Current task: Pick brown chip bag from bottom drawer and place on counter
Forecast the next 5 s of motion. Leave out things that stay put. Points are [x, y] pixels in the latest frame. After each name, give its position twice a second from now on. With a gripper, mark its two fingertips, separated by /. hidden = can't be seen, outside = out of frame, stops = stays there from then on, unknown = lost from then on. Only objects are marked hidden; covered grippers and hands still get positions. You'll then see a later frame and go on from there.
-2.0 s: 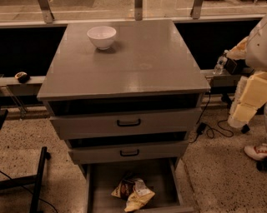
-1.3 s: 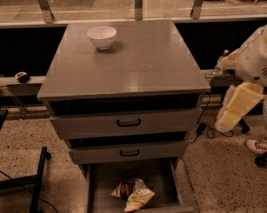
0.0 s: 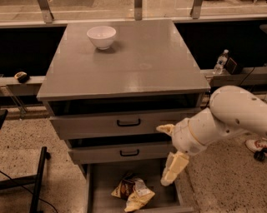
robot gripper with yellow fingers: [157, 129]/[165, 183] [154, 145]/[157, 203] [154, 145]/[155, 201] [152, 143]/[155, 196] [147, 157]/[151, 205] [139, 160]/[146, 203] [140, 162]/[148, 205] [142, 167]/[152, 206] [139, 169]/[151, 206] [138, 176]/[146, 202] [137, 183]/[141, 197]

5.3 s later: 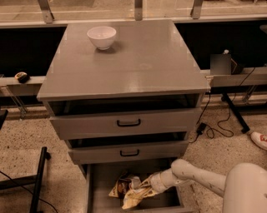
brown chip bag: [129, 191] [131, 193] [137, 193] [139, 194] [140, 191] [140, 186] [142, 173] [150, 154] [167, 131] [180, 114] [179, 109]
robot gripper with yellow fingers: [137, 188]/[138, 194] [136, 187]/[137, 191] [141, 183]/[141, 188] [142, 185]/[144, 190] [144, 181]/[145, 187] [144, 175]/[146, 181] [148, 159]/[149, 166] [156, 138]/[157, 146] [173, 111]/[174, 118] [186, 89]/[188, 95] [185, 84]/[187, 91]

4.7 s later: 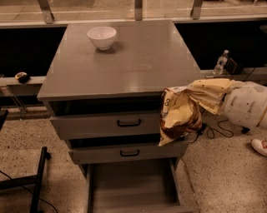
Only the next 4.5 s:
brown chip bag: [179, 114] [181, 101] [186, 75] [182, 36] [177, 28] [169, 34] [161, 39] [159, 40] [166, 47] [174, 53]
robot gripper with yellow fingers: [186, 87]/[188, 93] [187, 72]/[189, 79] [191, 37]/[194, 45] [188, 1]/[192, 8] [181, 0]/[183, 3] [171, 5]/[173, 10] [161, 10]/[162, 17] [154, 9]/[155, 22] [156, 7]/[155, 36] [159, 5]/[154, 49]

